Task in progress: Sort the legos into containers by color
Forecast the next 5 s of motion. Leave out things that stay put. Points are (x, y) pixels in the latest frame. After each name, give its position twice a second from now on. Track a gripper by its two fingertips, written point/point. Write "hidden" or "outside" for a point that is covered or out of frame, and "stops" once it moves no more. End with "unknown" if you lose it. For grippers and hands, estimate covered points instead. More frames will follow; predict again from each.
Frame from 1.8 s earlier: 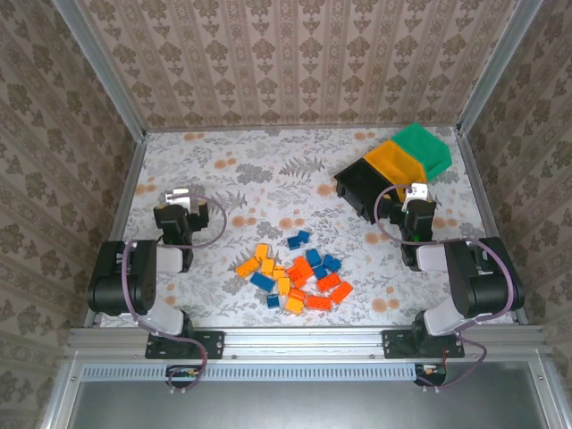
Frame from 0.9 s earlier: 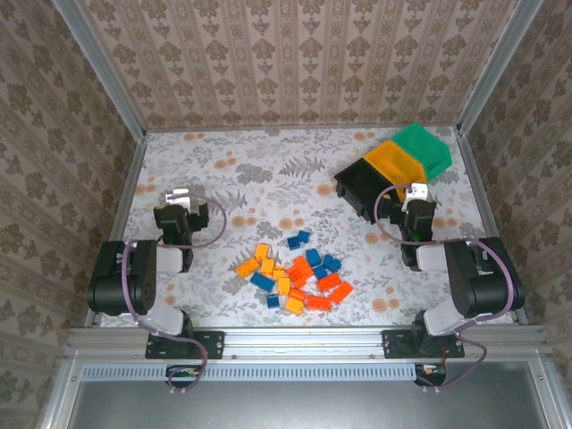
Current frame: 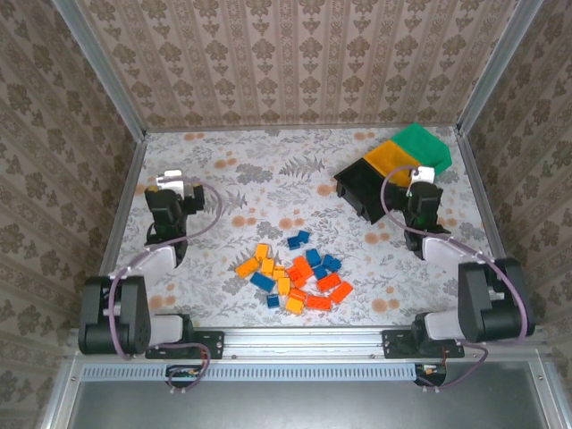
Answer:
black, yellow and green bin set: (393, 171) (393, 171) (393, 171) (387, 173) (362, 180) (328, 191) (310, 198) (303, 201) stops
robot's left gripper: (159, 187)/(193, 185) (136, 187)/(163, 168) (157, 180)/(177, 160) (173, 185)/(193, 166) (183, 186)/(204, 169) (182, 193)/(202, 177) (181, 198)/(201, 181) (180, 199)/(201, 182) (189, 194)/(211, 179) (197, 202)/(218, 192) (198, 207)/(221, 198)
robot's right gripper: (393, 183)/(426, 188) (418, 170)/(445, 190) (380, 172)/(406, 179) (370, 181)/(386, 183) (346, 185)/(352, 186) (300, 204)/(307, 204) (285, 206)/(292, 207) (275, 210)/(288, 211) (277, 202)/(297, 203) (324, 250)/(346, 249) (330, 257)/(352, 256)

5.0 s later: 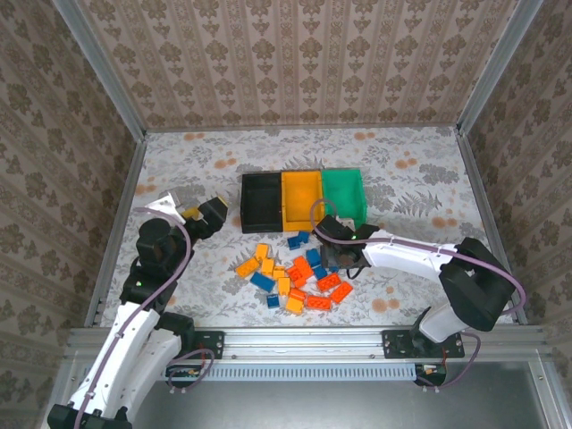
yellow brick: (262, 252) (262, 252) (262, 252) (262, 252) (262, 252) (262, 252) hidden hidden hidden hidden (260, 200)
robot's left gripper: (198, 207)/(221, 198) (201, 208)/(223, 198) (202, 207)/(224, 197) (204, 206)/(226, 196) (206, 207)/(228, 196) (208, 222)/(231, 210) (220, 239)/(244, 230) (251, 245)/(272, 250) (255, 247)/(267, 249) (255, 224)/(264, 225) (253, 196)/(262, 195)
robot's right gripper: (330, 257)/(352, 256) (344, 254)/(367, 255) (340, 254)/(359, 256) (349, 247)/(361, 250) (350, 241)/(361, 242) (337, 198)/(348, 200) (332, 190)/(351, 194) (338, 203)/(358, 208) (341, 199)/(361, 204) (344, 205)/(365, 210) (348, 216)/(368, 221)

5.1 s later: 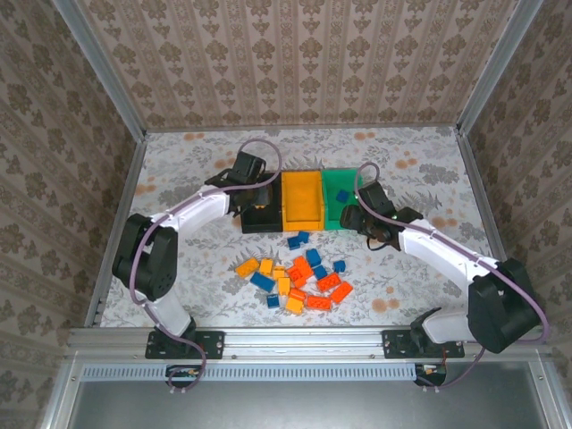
yellow brick: (260, 200) (272, 205) stops
long orange brick: (318, 303) (318, 303) (318, 303) (318, 303) hidden hidden hidden hidden hidden (300, 210) (300, 210)
robot's left gripper: (251, 194)/(266, 193) (242, 183)/(273, 182) (235, 217)/(265, 217) (233, 226)/(262, 224) (229, 230)/(259, 227) (225, 231)/(255, 227) (225, 231)/(255, 227) (225, 230)/(254, 226) (221, 232)/(250, 228) (221, 232)/(250, 227) (220, 237)/(249, 231)
robot's right gripper: (348, 217)/(368, 222) (329, 236)/(349, 236) (312, 270)/(332, 263) (316, 299)/(335, 286) (315, 311)/(332, 295) (311, 315)/(323, 300) (316, 306)/(322, 299) (301, 237)/(309, 233) (294, 200)/(303, 198) (301, 204)/(322, 202) (333, 257)/(354, 257)

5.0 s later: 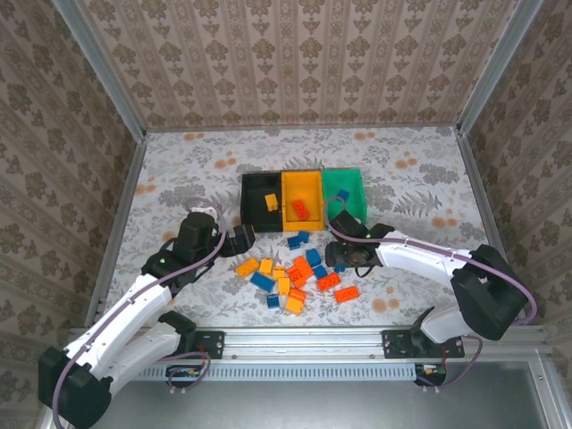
small blue brick: (339, 266) hidden hidden hidden hidden hidden (334, 214) stops
yellow brick: (265, 266) (265, 266) (265, 266) (265, 266) (265, 266) (265, 266) (265, 266) hidden hidden hidden (265, 196)
robot's left gripper: (220, 237)/(249, 231) (220, 238)/(248, 232) (220, 239)/(248, 233) (220, 239)/(249, 233) (220, 241)/(248, 234) (231, 259)/(260, 256) (256, 254)/(278, 260) (261, 258)/(278, 264) (264, 260)/(273, 263) (260, 215)/(270, 216) (259, 187)/(270, 187)
robot's right gripper: (332, 257)/(354, 257) (330, 259)/(348, 259) (335, 261)/(345, 261) (338, 196)/(348, 197) (335, 189)/(352, 192) (333, 195)/(352, 198) (337, 203)/(355, 206) (340, 202)/(359, 206) (341, 202)/(360, 206) (343, 202)/(362, 207) (344, 208)/(364, 213)

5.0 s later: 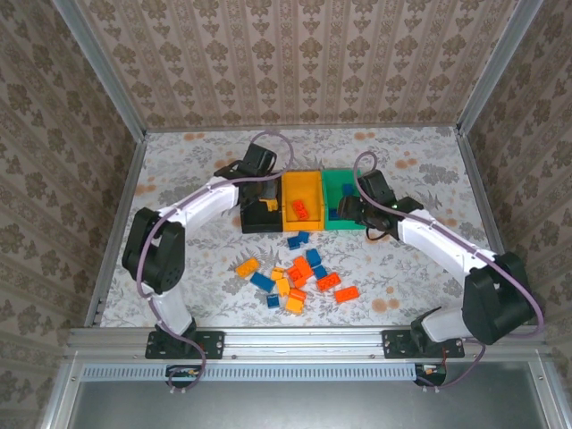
yellow brick: (265, 196) (258, 205) (254, 206) stops
medium blue brick: (313, 257) (313, 257) hidden hidden hidden hidden hidden hidden (333, 189) stops
robot's left gripper: (259, 187)/(270, 187) (253, 178)/(284, 180) (241, 224)/(272, 227) (230, 233)/(261, 233) (228, 235)/(259, 235) (229, 238)/(260, 237) (232, 242)/(262, 242) (237, 257)/(267, 260) (236, 260)/(262, 267) (241, 261)/(254, 264) (243, 256)/(252, 257)
robot's right gripper: (344, 208)/(364, 213) (331, 242)/(353, 242) (307, 261)/(329, 255) (309, 254)/(323, 251) (325, 241)/(334, 239) (334, 189)/(344, 190) (330, 191)/(350, 192) (329, 205)/(353, 207) (332, 213)/(356, 215) stops

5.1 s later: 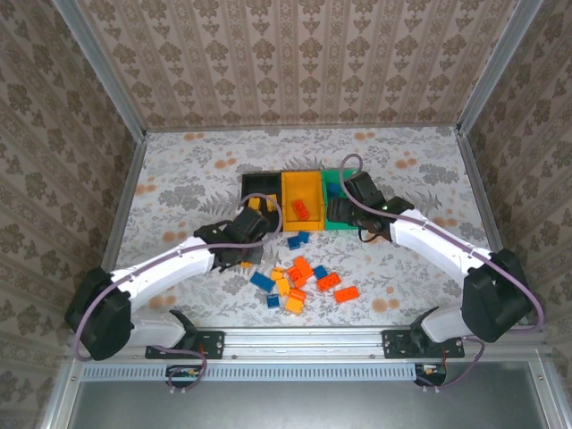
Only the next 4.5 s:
long yellow brick: (249, 256) (258, 204) (262, 206) stops
long orange brick: (328, 282) (328, 282) (328, 282) (328, 282) (328, 282) hidden hidden hidden hidden (299, 207)
robot's left gripper: (246, 247)/(254, 248) (255, 190)/(263, 191) (256, 183)/(275, 185) (255, 192)/(287, 198) (237, 236)/(268, 238) (233, 236)/(264, 237) (232, 236)/(263, 237) (231, 236)/(262, 236) (230, 240)/(260, 240) (231, 246)/(262, 246)
robot's right gripper: (334, 209)/(359, 212) (336, 210)/(361, 212) (340, 209)/(365, 212) (341, 232)/(366, 233) (318, 280)/(344, 271) (319, 287)/(347, 275) (321, 285)/(341, 276) (322, 260)/(341, 254) (293, 200)/(312, 198) (286, 198)/(313, 195)

